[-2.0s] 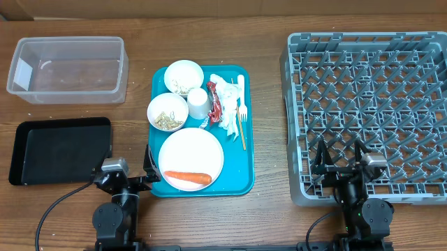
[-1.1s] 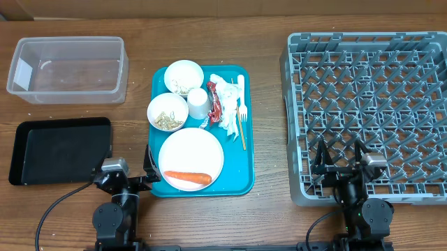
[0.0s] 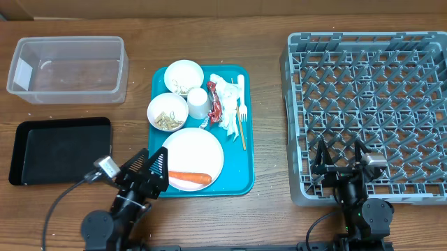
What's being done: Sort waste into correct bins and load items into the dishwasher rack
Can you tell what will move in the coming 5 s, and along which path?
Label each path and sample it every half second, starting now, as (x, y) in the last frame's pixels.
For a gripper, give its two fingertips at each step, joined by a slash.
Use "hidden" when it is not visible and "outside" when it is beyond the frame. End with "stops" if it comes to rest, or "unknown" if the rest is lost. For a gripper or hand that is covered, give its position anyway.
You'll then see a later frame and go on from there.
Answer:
orange carrot: (189, 177) (189, 177) (189, 177) (189, 177) (189, 177) (189, 177) (189, 176) (190, 174) (191, 171) (190, 170) (178, 150)
robot's left gripper: (147, 149)/(164, 147) (159, 129)/(181, 129) (155, 145)/(183, 128) (184, 185)/(196, 149) (184, 185)/(198, 155) (183, 186)/(199, 157) (185, 183)/(201, 154) (183, 183)/(197, 153) (188, 176)/(194, 162) (189, 173)/(192, 167) (173, 156)/(177, 150)

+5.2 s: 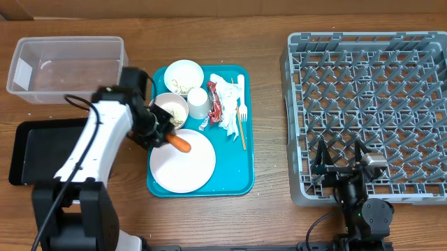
orange carrot: (172, 139) (139, 148) (105, 156) (71, 165) (69, 170) (68, 176) stops
robot's left gripper: (169, 142)/(173, 136) (75, 145)/(76, 138) (64, 163)/(64, 156) (64, 166)/(64, 155) (64, 144)/(66, 135) (140, 106)/(171, 86) (165, 114)/(195, 109) (162, 119)/(194, 119) (168, 123)/(196, 125) (173, 119)/(191, 122) (174, 122)/(185, 125)

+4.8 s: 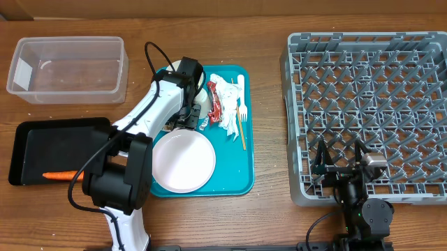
pale pink bowl: (166, 114) (166, 114) (161, 113) (127, 106) (73, 114) (61, 131) (65, 131) (61, 129) (75, 123) (106, 113) (143, 105)
peanut food scraps: (166, 122) (166, 122) (161, 121) (127, 115) (75, 126) (72, 148) (74, 158) (73, 158) hidden hidden (73, 158)
robot's left gripper: (174, 123)/(188, 126) (176, 123)/(184, 125) (176, 121)/(177, 121) (153, 89)/(153, 89) (84, 109)/(84, 109) (61, 124)/(61, 124) (62, 121)/(62, 121) (49, 124)/(49, 124) (49, 122)/(48, 122) (73, 113)/(73, 113) (159, 98)/(160, 98)

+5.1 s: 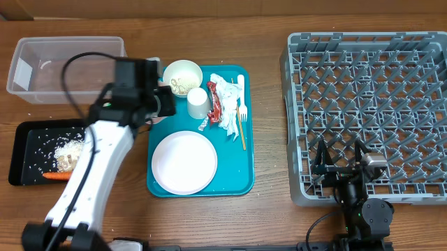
pale pink bowl: (152, 105) (160, 109) (168, 114) stops
white bowl: (182, 77) (182, 77) (182, 77) (182, 77) (182, 77) (182, 77) (183, 77) (185, 78) (185, 75) (160, 49) (99, 72)
white rice: (182, 84) (182, 84) (182, 84) (182, 84) (182, 84) (182, 84) (183, 84) (184, 84) (183, 80) (158, 57) (100, 77)
robot's left gripper: (168, 98)/(169, 98) (175, 111)/(179, 111) (160, 103)/(186, 101) (149, 56)/(182, 51) (160, 76)/(186, 71) (158, 81)/(180, 77) (162, 86)/(178, 84) (167, 83)/(171, 82) (166, 76)/(166, 76) (145, 53)/(145, 53) (56, 77)/(56, 77)

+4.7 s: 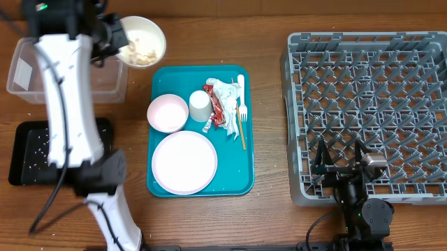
white bowl: (140, 42) (64, 98) (35, 134) (26, 153) hidden (25, 151) (17, 146) (17, 147) (14, 145) (15, 141) (17, 138)
white rice: (140, 51) (66, 100) hidden hidden hidden hidden hidden hidden hidden (61, 152) (61, 152)
robot's left gripper: (114, 49)/(115, 49) (31, 107)/(31, 107) (13, 160)/(13, 160) (1, 173)/(1, 173) (4, 161)/(4, 161) (19, 149)/(19, 149) (16, 139)/(16, 139) (15, 136)/(15, 136) (14, 135)/(15, 135) (5, 132)/(5, 132) (7, 130)/(7, 130)

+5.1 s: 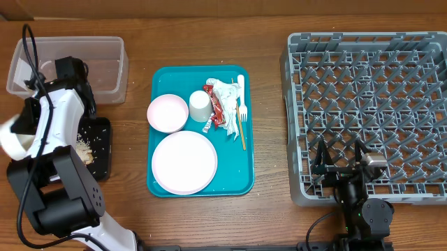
white bowl: (17, 137) (66, 124) (113, 82) (157, 55) (175, 61) (171, 72) (170, 78) stops
robot's left gripper: (14, 132)/(14, 132) (41, 129)/(41, 129) (94, 85)/(94, 85) (141, 56)/(142, 56) (152, 65)/(152, 65) (156, 73)/(157, 73) (158, 79)/(167, 76) (165, 83)/(193, 73) (196, 106)/(230, 105) (219, 124)/(250, 108) (210, 119)/(236, 100)

